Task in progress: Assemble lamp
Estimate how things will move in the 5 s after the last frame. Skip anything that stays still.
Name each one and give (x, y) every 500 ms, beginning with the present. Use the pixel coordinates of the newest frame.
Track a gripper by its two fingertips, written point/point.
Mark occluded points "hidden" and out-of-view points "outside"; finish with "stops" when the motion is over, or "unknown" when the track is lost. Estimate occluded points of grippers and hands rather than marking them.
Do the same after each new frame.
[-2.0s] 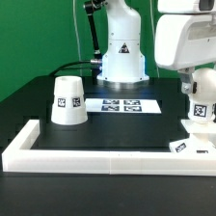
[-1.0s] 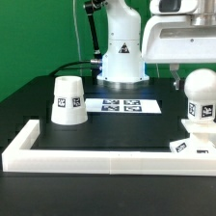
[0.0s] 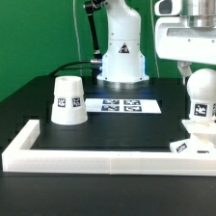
gripper: (193, 86)/outside (202, 85)/outside (204, 84)/outside (195, 86)/outside (186, 87)/outside (185, 89)/outside (187, 94)/outside (190, 95)/outside (195, 96)/(211, 88) (197, 95)/(206, 89) (195, 95)/(208, 89)

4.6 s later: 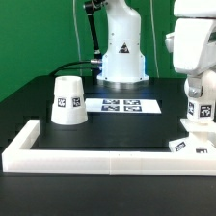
gripper: (197, 95)/(206, 89) (193, 95)/(210, 89) (188, 94)/(214, 91) (184, 92)/outside (186, 91)/outside (191, 90)/outside (197, 90)/(214, 96) (203, 89)/(214, 96) (198, 88)/outside (193, 91)/outside (184, 94)/outside

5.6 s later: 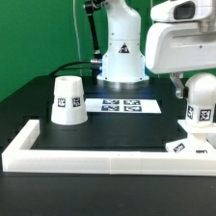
gripper: (186, 97)/outside (190, 99)/(214, 93) (195, 100)/(208, 92) (201, 101)/(204, 94) (198, 101)/(205, 94) (193, 100)/(214, 96) (187, 98)/outside (183, 97)/outside (184, 95)/outside (190, 93)/(214, 101) (195, 93)/(210, 102)

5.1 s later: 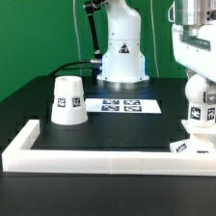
gripper: (196, 93)/(209, 102) (195, 92)/(214, 102) (190, 94)/outside (188, 96)/outside (187, 98)/outside (187, 100)/outside (192, 100)/(214, 93) (197, 100)/(210, 92) (198, 99)/(207, 93) (192, 97)/(214, 94) (186, 94)/outside

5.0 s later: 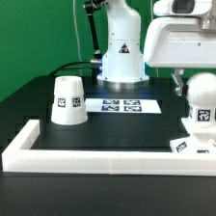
white lamp bulb: (204, 98) (200, 97) (197, 97) (199, 98) (201, 98) stops
white lamp base: (200, 142) (196, 141) (193, 140) (195, 143) (198, 143) stops
gripper: (186, 94)/outside (183, 94)/outside (180, 93)/(214, 97) (186, 88)/outside (186, 82)/outside (188, 80)/outside (168, 70)/(207, 72) (122, 68)/(157, 68) (96, 69)/(131, 67) (84, 72)/(117, 70) (69, 73)/(101, 71)

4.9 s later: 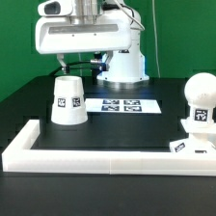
white lamp shade: (69, 101) (69, 101) (69, 101) (69, 101) (70, 99) (77, 93) (90, 82) (108, 63) (120, 58) (146, 48) (163, 42)
gripper: (69, 73)/(101, 71) (69, 74)/(100, 73) (70, 79)/(100, 78) (72, 84)/(96, 83) (81, 83)/(86, 83) (83, 83)/(85, 82) (104, 65)/(106, 65) (126, 40)/(128, 40) (129, 41)/(131, 41) (177, 20)/(180, 20) (187, 18)/(189, 18)

